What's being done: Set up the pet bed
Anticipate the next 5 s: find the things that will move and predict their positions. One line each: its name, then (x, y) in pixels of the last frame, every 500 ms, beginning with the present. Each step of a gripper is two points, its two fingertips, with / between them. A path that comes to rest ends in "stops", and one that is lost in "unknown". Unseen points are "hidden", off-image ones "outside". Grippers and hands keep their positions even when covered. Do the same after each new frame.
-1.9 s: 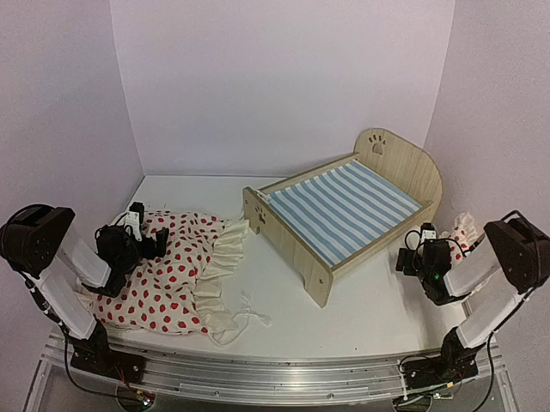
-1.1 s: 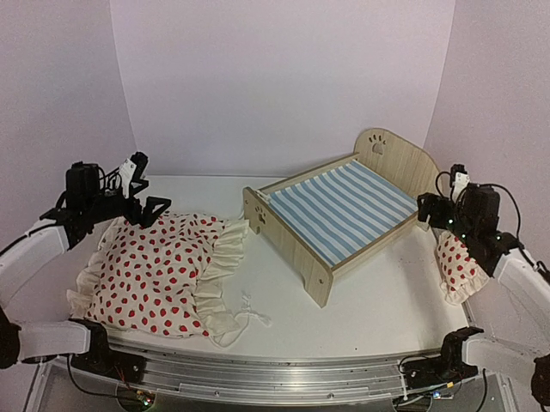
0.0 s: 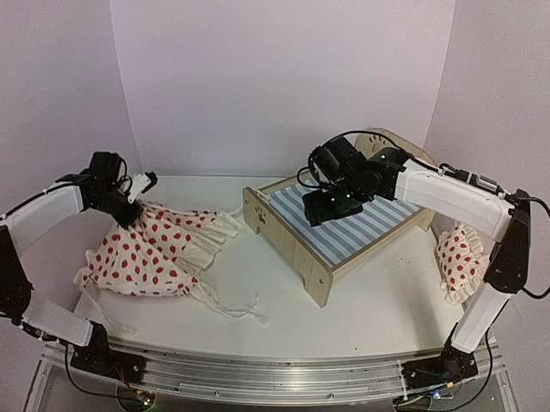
large strawberry-print ruffled cushion: (155, 251) (137, 137) (137, 100) (148, 103) (166, 113) (193, 139) (228, 179) (245, 202) (254, 216) (261, 210) (264, 208)
wooden pet bed with blue striped base: (342, 213) (342, 213) (325, 219) (299, 227) (284, 232) (284, 232) (284, 232) (284, 232) (284, 231) (288, 227) (289, 226)
robot's left gripper: (137, 212)/(138, 213) (121, 90)/(121, 90) (120, 42)/(120, 43) (132, 47)/(132, 47) (155, 54)/(156, 55) (192, 78)/(192, 78) (212, 127)/(212, 128) (234, 179)/(228, 213) (209, 246)/(195, 273) (220, 225)/(212, 249) (237, 244)/(229, 264)
robot's right gripper: (307, 216)/(335, 209) (305, 236)/(327, 231) (255, 226)/(277, 224) (193, 234)/(215, 237) (256, 176)/(287, 174) (258, 181)/(271, 179) (303, 162)/(304, 162) (324, 194)/(325, 194) (329, 194)/(330, 194) (336, 183)/(337, 183) (337, 183)/(338, 183)

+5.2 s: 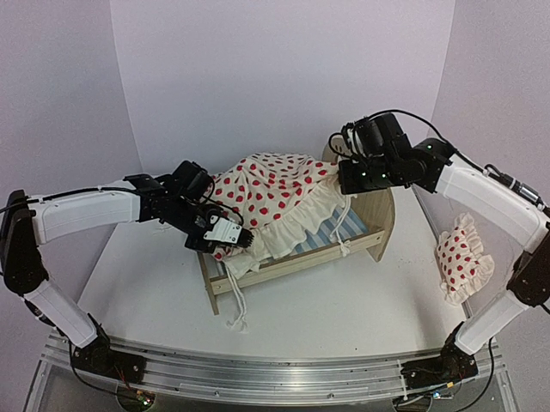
large strawberry-print ruffled cushion: (265, 208) (237, 130) (243, 143) (255, 167) (275, 185) (275, 211) stops
robot's left gripper: (230, 243)/(230, 244) (192, 69)/(192, 70) (189, 42)/(189, 42) (211, 133)/(211, 134) (221, 195)/(221, 195) (214, 221)/(209, 236) (238, 211)/(234, 234) (274, 249)/(276, 273) (261, 261)/(263, 284) stops
robot's right gripper: (342, 179)/(343, 179) (333, 94)/(334, 94) (334, 53)/(335, 53) (346, 142)/(346, 141) (370, 179)/(371, 179) (361, 207)/(374, 209) (376, 213)/(398, 215) (381, 252)/(390, 252) (370, 275)/(379, 275) (361, 270)/(370, 270) (359, 273)/(364, 273)

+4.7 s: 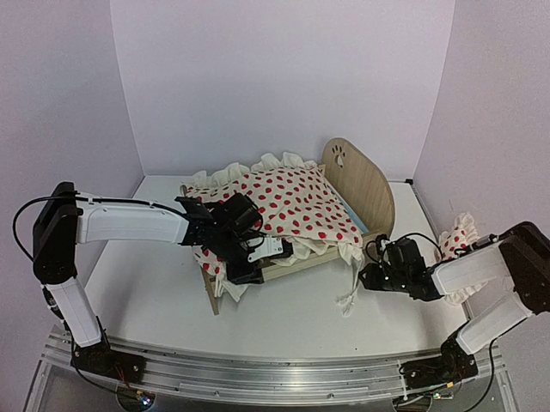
robot's left gripper: (259, 264)/(261, 283) (259, 265)/(261, 282) (258, 266)/(260, 283) (258, 266)/(260, 283) (258, 266)/(260, 283) (258, 266)/(260, 283) (266, 259)/(267, 279) (241, 225)/(239, 249) (205, 230)/(207, 244) (213, 217)/(213, 218) (215, 210)/(215, 210)
robot's right gripper: (360, 274)/(368, 275) (364, 274)/(365, 274) (383, 189)/(384, 189) (372, 193)/(372, 192) (370, 207)/(370, 207) (364, 229)/(383, 219) (375, 238)/(401, 233) (330, 222)/(354, 215) (258, 266)/(278, 253) (224, 279)/(231, 271) (232, 260)/(236, 256)

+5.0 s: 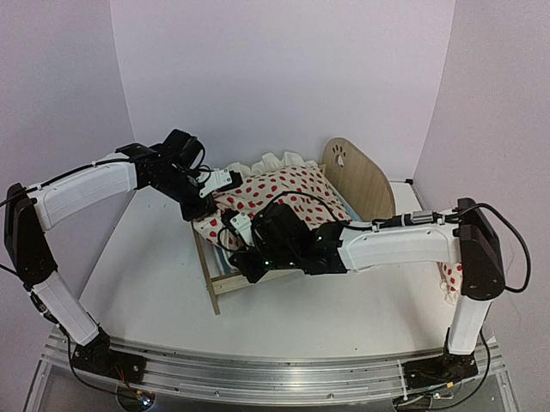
robot's left gripper: (215, 210)/(215, 210) (216, 209)/(216, 209) (216, 209)/(216, 210) (215, 206)/(215, 206) (209, 195)/(209, 195) (208, 197)/(208, 197) (209, 196)/(209, 197) (210, 197)/(210, 197) (209, 202)/(209, 203) (210, 207)/(210, 208) (214, 209)/(214, 209)
robot's right gripper: (231, 261)/(236, 257) (231, 257)/(236, 253) (223, 260)/(231, 255) (221, 256)/(222, 256) (198, 241)/(199, 240) (234, 275)/(235, 275) (228, 263)/(239, 256) (231, 251)/(232, 250) (212, 259)/(212, 258) (246, 324)/(257, 314) (202, 249)/(217, 241)

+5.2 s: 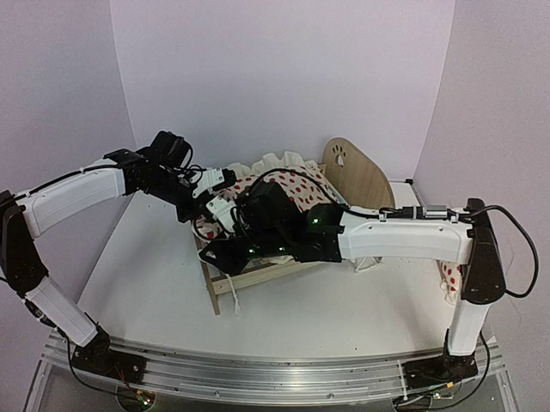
robot's left gripper: (216, 210)/(216, 211) (218, 210)/(218, 210) (218, 210)/(218, 211) (218, 209)/(218, 209) (218, 209)/(218, 209) (218, 209)/(218, 209) (214, 226)/(214, 226) (214, 229)/(214, 247) (243, 248)/(239, 271) (271, 254)/(270, 278) (303, 250)/(307, 273)
robot's right gripper: (201, 256)/(212, 245) (209, 274)/(208, 257) (210, 263)/(208, 254) (207, 238)/(207, 237) (214, 243)/(215, 242) (219, 254)/(219, 253) (216, 273)/(226, 260) (237, 243)/(257, 229) (327, 216)/(353, 212) (349, 225)/(369, 221) (362, 208)/(384, 203)

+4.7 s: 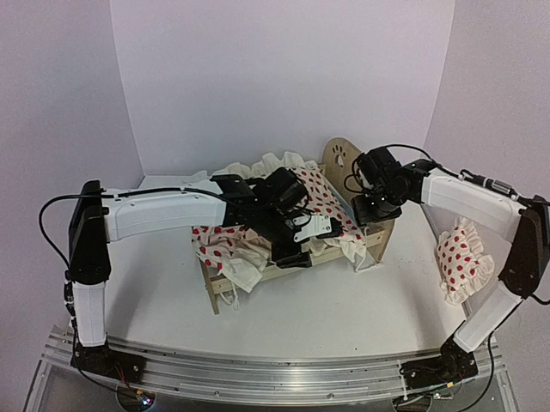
large strawberry-print ruffled cushion: (275, 215) (275, 213) (274, 211) (277, 206) (280, 203) (283, 202) (284, 202) (282, 199) (280, 196) stops
wooden pet bed with blue striped base: (289, 226) (291, 223) (293, 219) (298, 215) (301, 212) (303, 211) (304, 212) (303, 210) (303, 207) stops
robot's left gripper: (306, 242)/(308, 267) (304, 258)/(307, 272) (302, 259)/(303, 262) (307, 247)/(309, 250) (318, 239)/(320, 242) (322, 237)/(325, 239) (323, 237)/(326, 239) (323, 233)/(325, 235) (326, 227)/(328, 229) stops
robot's right gripper: (356, 218)/(377, 213) (366, 231)/(388, 226) (383, 268)/(394, 266) (377, 254)/(386, 254) (378, 230)/(394, 233) (380, 223)/(396, 229) (392, 239)/(403, 250) (390, 231)/(399, 247) (393, 210)/(398, 226) (394, 202)/(397, 214) (388, 202)/(389, 215)

